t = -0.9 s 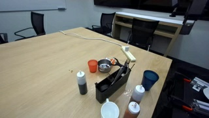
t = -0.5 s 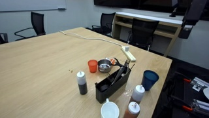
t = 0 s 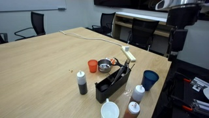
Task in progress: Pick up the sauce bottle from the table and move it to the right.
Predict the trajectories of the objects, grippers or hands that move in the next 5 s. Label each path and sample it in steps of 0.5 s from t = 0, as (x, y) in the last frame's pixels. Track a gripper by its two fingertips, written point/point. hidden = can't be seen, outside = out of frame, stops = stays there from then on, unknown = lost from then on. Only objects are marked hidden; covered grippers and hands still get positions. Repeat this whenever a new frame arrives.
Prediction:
squeeze bottle with brown sauce: (137, 95) (137, 95) (137, 95) (137, 95) (137, 95) (137, 95) (137, 95) (136, 95) (136, 94) (141, 82) (136, 56)
gripper: (168, 54)/(171, 61) (165, 61)/(169, 70) (160, 62)/(163, 73) (150, 75)/(154, 89) (144, 82)/(148, 96) (142, 87)/(146, 101) (139, 87)/(142, 100) (137, 89)/(139, 100) (135, 90)/(136, 97) (139, 80)/(140, 87) (137, 50)/(137, 55)

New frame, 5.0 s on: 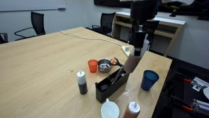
squeeze bottle with brown sauce: (136, 56) (126, 24) (130, 18) (132, 31) (134, 44) (135, 55) (135, 59) (136, 63) (139, 66) stops
gripper: (137, 50)/(137, 55) (129, 18)/(125, 21) (134, 15)/(128, 17) (136, 28)/(130, 29) (137, 44)/(131, 45) (138, 54)/(131, 55) (138, 56)/(132, 57) (140, 61)/(134, 61) (143, 64)/(137, 64) (144, 62)/(135, 62) (144, 59)/(133, 60)

